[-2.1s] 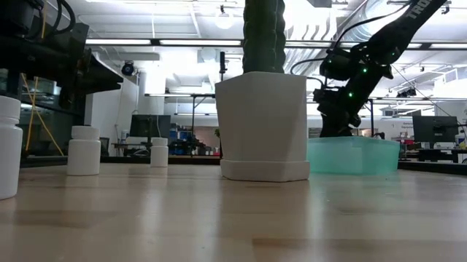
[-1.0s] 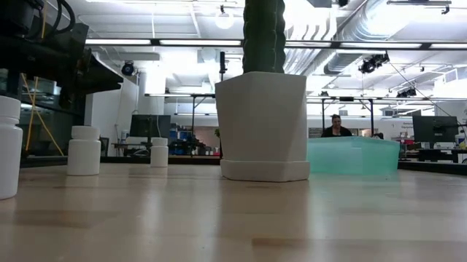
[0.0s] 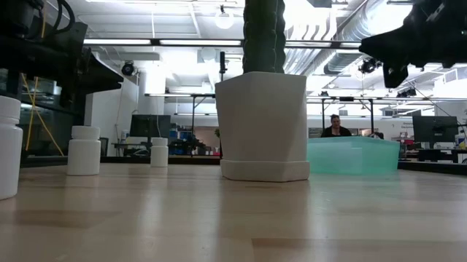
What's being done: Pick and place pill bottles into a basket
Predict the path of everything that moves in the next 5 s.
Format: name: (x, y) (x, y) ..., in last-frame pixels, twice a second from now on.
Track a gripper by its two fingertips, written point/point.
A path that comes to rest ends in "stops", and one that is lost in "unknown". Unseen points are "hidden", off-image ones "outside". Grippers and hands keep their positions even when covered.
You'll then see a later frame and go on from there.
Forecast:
white pill bottle: (84, 151) (84, 151) (84, 151) (84, 151) (84, 151) (84, 151) (84, 151) (84, 151) (85, 151) (86, 151) (91, 124)
robot's left gripper: (124, 78)/(127, 70) (124, 79)/(127, 71) (127, 61)/(130, 48) (126, 16)/outside (126, 28)/(119, 9) (120, 78)/(109, 55) (108, 106)/(90, 90) (98, 134)/(79, 128) (101, 136)/(84, 133) (100, 136)/(88, 133) (94, 120)/(83, 115)
robot's right gripper: (362, 44)/(360, 47) (362, 59)/(362, 60) (360, 67)/(359, 67) (364, 74)/(364, 74) (364, 74)/(364, 74) (363, 81)/(363, 81) (363, 86)/(362, 86) stops

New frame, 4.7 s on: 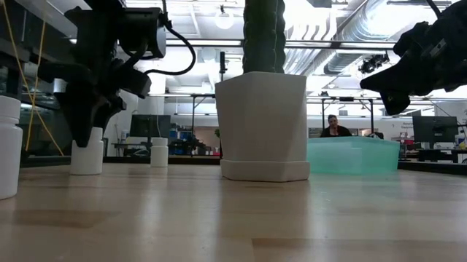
white pill bottle: (87, 151) (108, 92) (171, 0) hidden hidden (197, 0) hidden hidden hidden hidden hidden
robot's left gripper: (99, 136)/(89, 133) (116, 83)/(111, 72) outside outside outside outside outside outside outside outside outside
robot's right gripper: (362, 86)/(362, 86) (362, 86)/(362, 86) (360, 28)/(357, 33) outside outside outside outside outside outside outside outside

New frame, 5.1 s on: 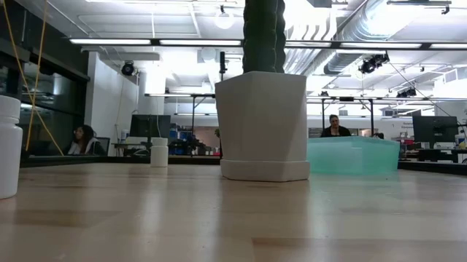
white pill bottle: hidden hidden hidden hidden hidden hidden (300, 20) (302, 59) (309, 82) (324, 97) (330, 101)
robot's right gripper: outside outside outside outside (263, 16)/(263, 16) (289, 30)/(286, 34) (301, 23)/(297, 30) (302, 59)/(299, 65) (305, 81)/(308, 86) (319, 108)/(325, 110) (321, 96)/(324, 101)

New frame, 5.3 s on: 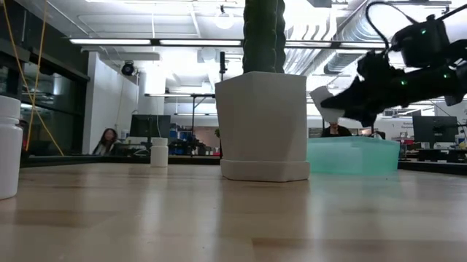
white pill bottle: (327, 104) (314, 74) (310, 88) (311, 113) (308, 108) hidden (300, 136) hidden hidden hidden hidden
robot's right gripper: (322, 104)/(322, 110) (311, 73)/(315, 77) (304, 86)/(306, 91) (302, 112)/(305, 117) (303, 118)/(307, 122) (291, 111)/(294, 115) (293, 132)/(297, 135) (286, 135)/(289, 137) (284, 134)/(291, 139) (284, 133)/(289, 136) (284, 96)/(286, 100)

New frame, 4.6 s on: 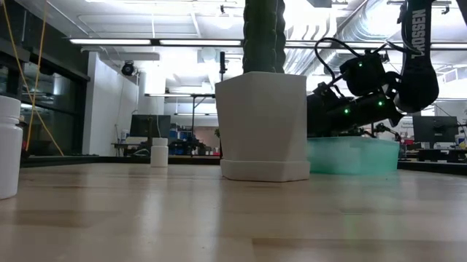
white pill bottle: (159, 152) (159, 152) (159, 152) (159, 152) (159, 152) (159, 152) (159, 152) (159, 152) (160, 152) (168, 135) (185, 94)
robot's left gripper: outside outside outside (164, 0)/outside (181, 42)/(188, 41) (182, 76)/(183, 72) (174, 117)/(172, 113) (167, 130)/(163, 128) (164, 141)/(162, 140) (165, 141)/(164, 140) (176, 106)/(178, 101)
robot's right gripper: (284, 131)/(288, 135) (288, 80)/(290, 85) (333, 41)/(330, 48) (352, 70)/(351, 72) (351, 75)/(350, 77) (350, 76)/(350, 79) (352, 89)/(352, 92) (351, 91)/(351, 94) stops

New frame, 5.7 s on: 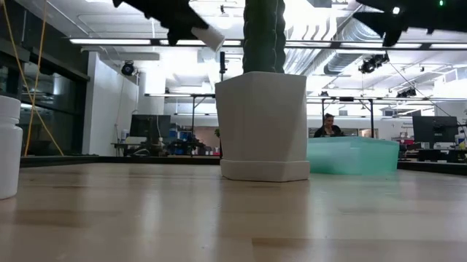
white pill bottle: (209, 36) (219, 15) hidden hidden hidden hidden hidden hidden hidden hidden (296, 44)
robot's left gripper: (207, 31)/(209, 19) (219, 12)/outside outside outside outside outside outside outside outside outside outside
robot's right gripper: (356, 0)/(353, 15) outside outside outside outside outside outside outside outside outside (314, 51)/(316, 55)

